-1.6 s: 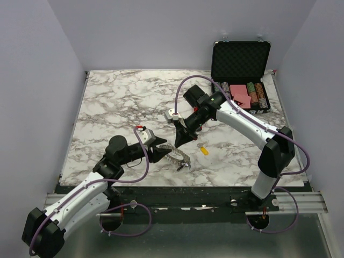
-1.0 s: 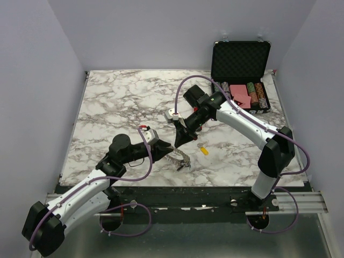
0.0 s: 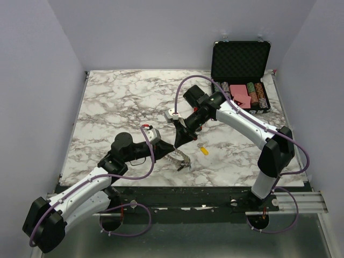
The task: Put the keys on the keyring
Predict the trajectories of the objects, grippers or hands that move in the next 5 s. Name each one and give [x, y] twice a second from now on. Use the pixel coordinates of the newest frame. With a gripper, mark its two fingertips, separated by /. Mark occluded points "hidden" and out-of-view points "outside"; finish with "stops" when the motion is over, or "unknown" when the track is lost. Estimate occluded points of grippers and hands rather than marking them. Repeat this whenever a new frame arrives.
robot's left gripper: [174, 146]/[175, 148] [175, 147]/[175, 147] [173, 147]/[173, 147] [171, 149]/[171, 149] [171, 148]/[171, 148] [170, 146]/[170, 146] [168, 144]/[170, 147] [149, 132]/[162, 144] [139, 132]/[154, 139] stops
robot's right gripper: [175, 147]/[175, 147] [175, 147]/[175, 147] [174, 148]/[172, 145] [178, 148]/[173, 138] [173, 145]/[171, 142] [171, 147]/[170, 146] [171, 148]/[171, 148] [172, 148]/[172, 148] stops

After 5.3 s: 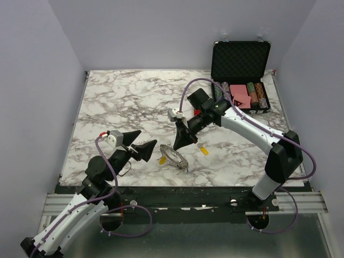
robot's left gripper: [141, 130]/[156, 139] [139, 130]/[155, 139] [144, 131]/[158, 143] [147, 132]/[161, 145] [150, 132]/[163, 145] [151, 132]/[164, 146] [151, 132]/[164, 146] [152, 132]/[165, 145] [156, 132]/[167, 146] [165, 139]/[169, 146] [170, 144]/[172, 150]

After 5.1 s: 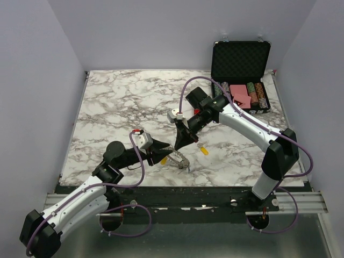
large metal keyring: [177, 157] [177, 157] [177, 157] [177, 157] [177, 158] [175, 159] [172, 161] [173, 163] stops
robot's left gripper: [170, 145]/[172, 150] [172, 148]/[173, 150] [174, 149]/[174, 150] [174, 149]/[175, 150] [175, 150]/[175, 150] [174, 150]/[174, 150] [169, 156]/[169, 156] [171, 157]/[171, 157] [170, 155]/[170, 155] stops
robot's right gripper: [175, 149]/[175, 149] [175, 149]/[175, 149] [175, 149]/[175, 149] [175, 149]/[175, 149] [175, 149]/[175, 149] [177, 152]/[173, 144] [185, 154]/[178, 141] [185, 156]/[178, 144] [182, 157]/[176, 147] [174, 155]/[171, 152] [173, 155]/[172, 153]

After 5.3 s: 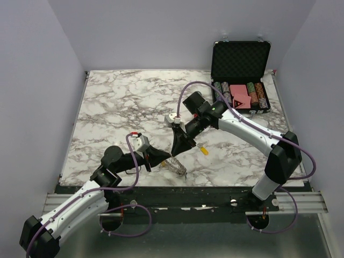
large metal keyring: [174, 164] [174, 164] [173, 164] [171, 161] [170, 158] [169, 159] [168, 161] [166, 161] [164, 162] [162, 163] [161, 165]
robot's left gripper: [170, 154]/[170, 154] [170, 153]/[170, 153] [166, 149]/[167, 153] [167, 150]/[168, 152] [169, 151]/[169, 151] [168, 152]/[168, 152] [168, 163]/[168, 163] [169, 165]/[169, 165] [163, 157]/[163, 157] [161, 158]/[161, 158] [161, 159]/[161, 159]
robot's right gripper: [172, 155]/[171, 154] [171, 154]/[171, 154] [170, 153]/[170, 153] [169, 151]/[169, 151] [169, 150]/[169, 150] [172, 154]/[168, 148] [187, 149]/[180, 137] [188, 154]/[182, 142] [203, 143]/[203, 134] [202, 146]/[205, 140] [201, 147]/[203, 143]

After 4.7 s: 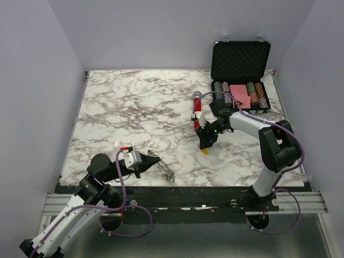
key with yellow tag: [203, 149] [203, 149] [203, 149] [201, 149] [200, 149] [200, 149] [200, 149] [200, 149] [200, 149] [199, 150] [196, 141]
robot's right gripper: [201, 148]/[203, 142] [200, 147]/[202, 144] [200, 146]/[201, 145] [200, 146]/[200, 146] [200, 145]/[200, 145] [200, 146]/[200, 146] [199, 146]/[200, 144] [199, 146]/[199, 144] [199, 146]/[199, 146] [198, 146]/[198, 146] [195, 137]/[195, 137]

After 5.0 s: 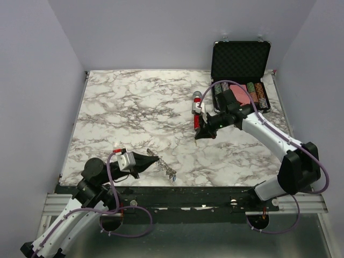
large metal keyring: [162, 163] [161, 163] [161, 163] [161, 163] [162, 163] [163, 163] [166, 162] [170, 159] [172, 162] stops
key with yellow tag: [196, 141] [192, 138] [191, 138] [192, 141] [192, 143] [192, 143] [191, 145] [185, 151] [181, 153] [179, 154] [178, 154]
robot's left gripper: [159, 158]/[159, 158] [157, 158]/[157, 158] [157, 158]/[157, 158] [157, 158]/[157, 158] [158, 158]/[158, 158] [159, 157]/[159, 157] [164, 154]/[164, 154] [168, 152]/[168, 152] [170, 153]/[170, 153] stops
robot's right gripper: [195, 137]/[195, 137] [192, 134]/[192, 134] [191, 133]/[191, 133] [191, 138]/[191, 138] [192, 139]/[192, 139] [192, 140]/[192, 140] [192, 141]/[192, 141] [185, 148]/[185, 148] [180, 150]/[180, 150] [177, 152]/[177, 152] [175, 150]/[175, 150]

